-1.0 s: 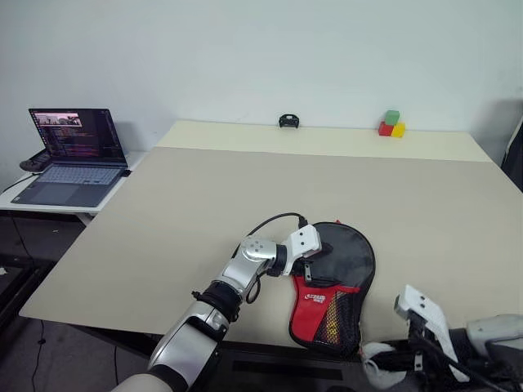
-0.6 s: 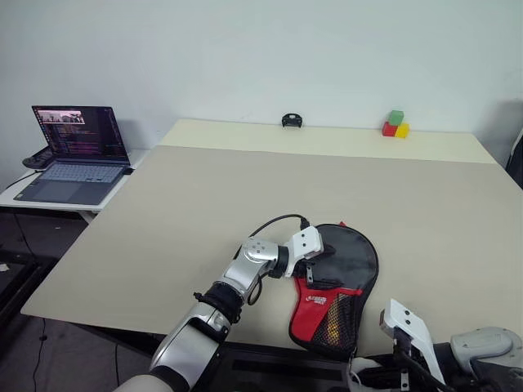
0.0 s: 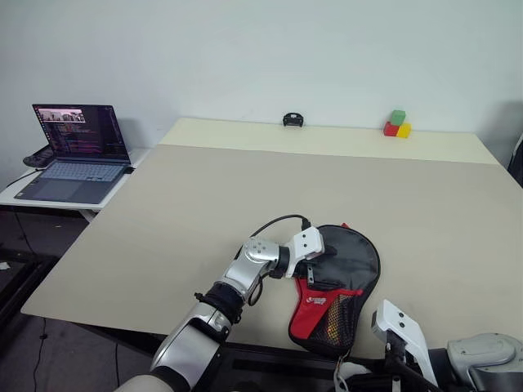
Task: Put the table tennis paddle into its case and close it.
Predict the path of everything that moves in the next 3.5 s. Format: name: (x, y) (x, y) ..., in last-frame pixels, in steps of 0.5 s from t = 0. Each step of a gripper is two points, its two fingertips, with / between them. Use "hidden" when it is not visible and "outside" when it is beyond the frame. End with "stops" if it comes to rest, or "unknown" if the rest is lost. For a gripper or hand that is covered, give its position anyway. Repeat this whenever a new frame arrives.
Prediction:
white plush zipper charm: (355, 381) (355, 294) (354, 295) (351, 312) (348, 333) (364, 361) (345, 358) (342, 356)
left gripper: (344, 286)/(337, 251) (345, 286)/(337, 250) (346, 286)/(338, 250) (347, 286)/(339, 250) (347, 286)/(339, 250) (349, 285)/(341, 250) (333, 260)/(315, 223) (273, 238)/(252, 212)
right gripper: (345, 381)/(350, 365) (328, 390)/(341, 384) (342, 380)/(351, 336) (339, 343)/(348, 310) (334, 339)/(341, 310) (340, 349)/(347, 314) (366, 243)/(378, 226) (388, 210)/(405, 197)

